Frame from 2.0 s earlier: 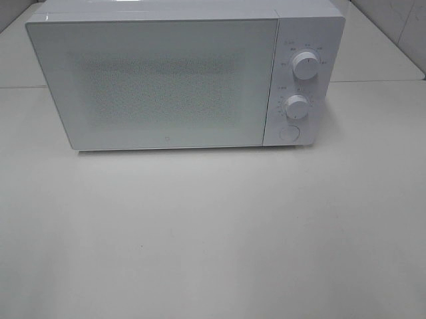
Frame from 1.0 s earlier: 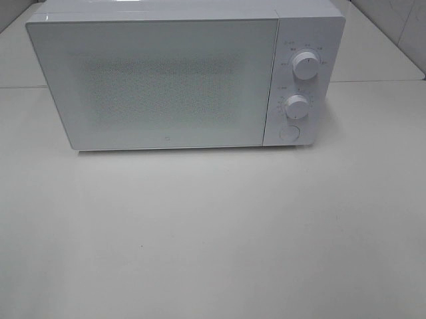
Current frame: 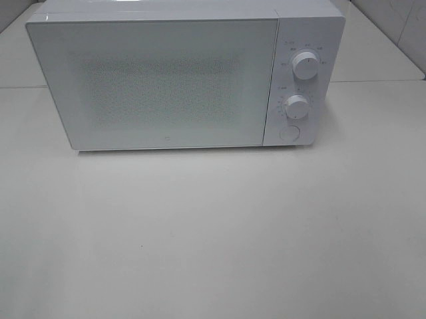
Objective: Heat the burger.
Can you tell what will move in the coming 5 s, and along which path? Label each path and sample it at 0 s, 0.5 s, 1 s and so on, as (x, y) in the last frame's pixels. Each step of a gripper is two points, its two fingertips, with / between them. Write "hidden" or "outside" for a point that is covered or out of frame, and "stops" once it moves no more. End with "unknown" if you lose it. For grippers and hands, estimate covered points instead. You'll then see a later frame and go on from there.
black robot gripper: outside outside outside outside outside (382, 126)/(383, 132) (370, 139)/(371, 146) (331, 144)/(331, 150) (313, 134)/(313, 140) (297, 132)/(298, 138) (293, 130)/(294, 136)

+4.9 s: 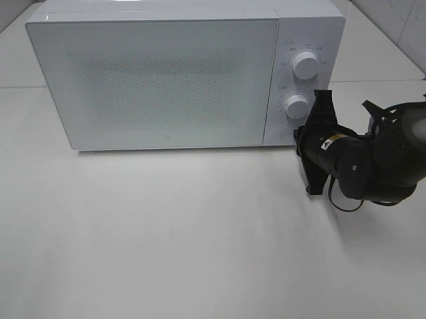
white microwave door: (160, 85) (160, 85) (157, 89) (145, 111) (124, 134) (101, 146) (98, 148) stops
black robot gripper: (294, 130)/(295, 136) (291, 130)/(291, 136) (287, 129)/(288, 135) (284, 130)/(285, 135) (282, 130)/(283, 136) (283, 130)/(284, 135) (288, 129)/(289, 135) (299, 134)/(298, 142) (310, 140)/(307, 149) (322, 162)/(319, 173) (327, 157)/(324, 167)

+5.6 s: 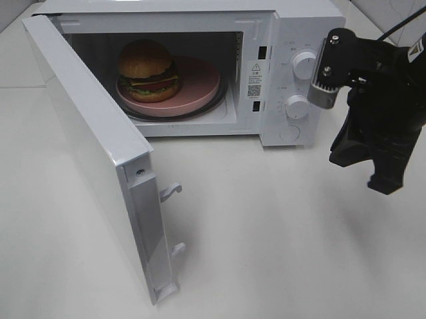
burger: (148, 71) (148, 71) (148, 71) (148, 71) (148, 71) (148, 71) (148, 71) (148, 71) (151, 71) (158, 70) (160, 73)
pink plate: (169, 86) (169, 86) (169, 86) (169, 86) (169, 86) (169, 86) (169, 86) (169, 86) (172, 87) (178, 87) (181, 90)
black robot gripper: (333, 150)/(331, 160) (342, 142)/(336, 159) (333, 142)/(316, 162) (284, 140)/(272, 156) (238, 131)/(230, 145) (206, 124)/(201, 138) (187, 115)/(183, 133) (182, 111)/(177, 136) (182, 111)/(178, 131) (181, 110)/(180, 119) (182, 113)/(180, 122)

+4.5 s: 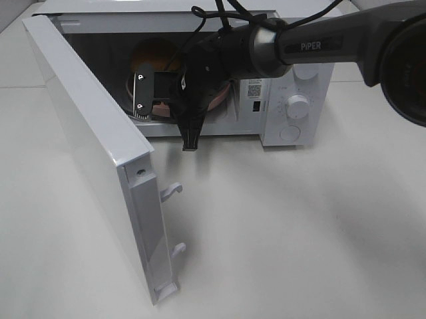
burger: (158, 70) (160, 73) (161, 78) (159, 76) (166, 78) (181, 87) (196, 96) (231, 105) (277, 114) (349, 122) (414, 103)
pink plate: (178, 87) (181, 90) (183, 95) (180, 96) (186, 101) (198, 110) (211, 120) (247, 134) (297, 148) (369, 158) (425, 138)
black robot gripper: (181, 110)/(180, 119) (182, 113)/(180, 122) (186, 118)/(185, 127) (191, 119)/(189, 129) (206, 125)/(203, 134) (227, 136)/(225, 146) (248, 148)/(246, 157) (287, 167)/(285, 178) (325, 189)/(323, 206) (391, 202)/(387, 219) (425, 176)/(425, 190)

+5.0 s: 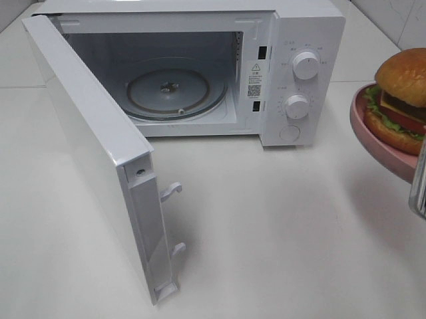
pink plate: (425, 138) (425, 126) hidden hidden hidden hidden hidden hidden hidden hidden hidden
black robot gripper: (425, 176)/(425, 190) outside outside outside (425, 231)/(425, 245) (425, 229)/(425, 241) (422, 217)/(416, 232) (401, 191)/(390, 215) (363, 133)/(356, 166) outside outside

